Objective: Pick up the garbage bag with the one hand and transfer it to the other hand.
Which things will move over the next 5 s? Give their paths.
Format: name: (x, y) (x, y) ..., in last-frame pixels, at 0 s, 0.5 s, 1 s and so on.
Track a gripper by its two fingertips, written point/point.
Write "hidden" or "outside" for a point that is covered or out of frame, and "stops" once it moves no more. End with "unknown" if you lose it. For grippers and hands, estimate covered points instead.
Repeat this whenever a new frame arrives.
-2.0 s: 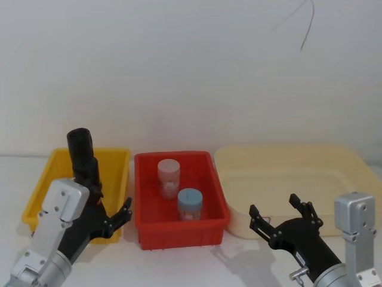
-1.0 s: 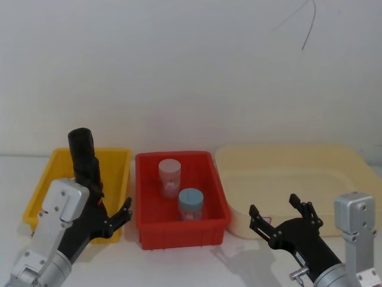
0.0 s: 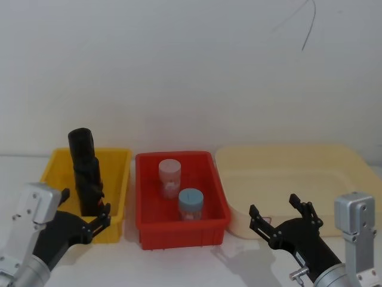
black garbage bag roll: (90, 188) (90, 188) (90, 188) (90, 188) (94, 187) (103, 177) (109, 157) (122, 143) (169, 156) (220, 174) (253, 186)
robot's left gripper: (70, 190)/(109, 206) (63, 193)/(102, 206) (66, 185)/(104, 196) (69, 174)/(107, 184) (87, 168)/(114, 176) (94, 159)/(112, 164) (90, 126)/(109, 131) (117, 116)/(135, 123) (165, 128)/(182, 135) (224, 148)/(239, 157) (257, 158)/(272, 167)

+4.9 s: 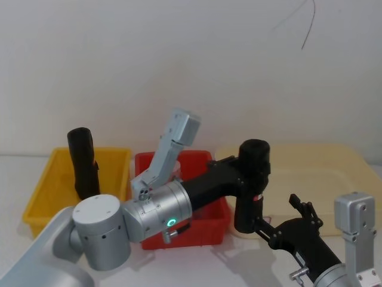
black garbage bag roll: (252, 186) (259, 186) (262, 186) (263, 186) (263, 186) (262, 185) (264, 184) (268, 181) (293, 172) (322, 156) (328, 157)
robot's left gripper: (253, 158)/(268, 166) (264, 159)/(279, 167) (267, 158)/(282, 167) (268, 158)/(282, 167) (268, 158)/(282, 167) (268, 158)/(282, 167) (268, 158)/(282, 167) (262, 154)/(289, 171) (260, 154)/(290, 172) stops
robot's right gripper: (251, 211)/(289, 199) (251, 211)/(289, 199) (249, 210)/(287, 198) (240, 207)/(277, 195) (234, 207)/(271, 195) (238, 205)/(266, 197) (246, 200)/(266, 195) (249, 198)/(269, 193) (272, 189)/(292, 185) (305, 168)/(324, 165) (317, 151)/(347, 147)

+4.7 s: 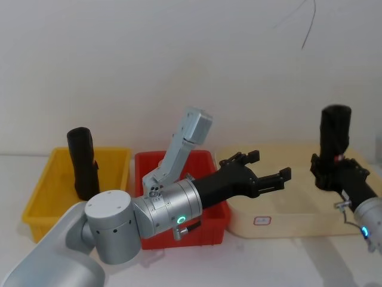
black garbage bag roll: (333, 148) (324, 164) (316, 180) (312, 186) stops
robot's left gripper: (260, 154)/(290, 172) (253, 149)/(283, 166) (216, 127)/(248, 140) (187, 115)/(219, 124) (175, 111)/(208, 119) (172, 110)/(205, 118) stops
robot's right gripper: (313, 159)/(334, 157) (315, 145)/(351, 141) (288, 135)/(325, 127) (236, 153)/(271, 141) (194, 179)/(228, 163) (176, 200)/(208, 180) (175, 212)/(204, 193) (175, 209)/(203, 192) (172, 206)/(199, 190) stops

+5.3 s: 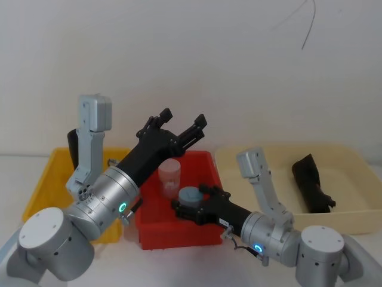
robot's right gripper: (171, 205)/(198, 190) (172, 196)/(200, 180) (174, 196)/(201, 180) (172, 200)/(199, 184) (170, 205)/(197, 189) (171, 209)/(197, 193) (172, 204)/(199, 189) (179, 181)/(207, 167) (180, 174)/(211, 161) (174, 186)/(204, 171) (173, 192)/(202, 176)

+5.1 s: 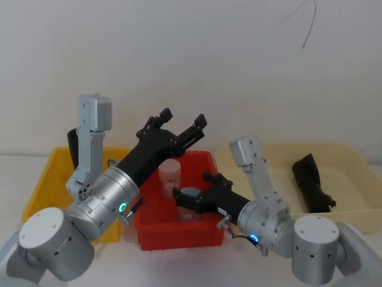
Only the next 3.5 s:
clear jar with blue lid: (190, 206) (190, 206) (190, 206) (190, 206) (190, 206) (190, 204) (198, 190) (230, 165)
robot's right gripper: (173, 194)/(202, 178) (171, 199)/(200, 183) (174, 202)/(202, 186) (175, 202)/(203, 187) (174, 204)/(202, 188) (178, 202)/(197, 192) (183, 187)/(202, 177) (217, 157)/(237, 148)

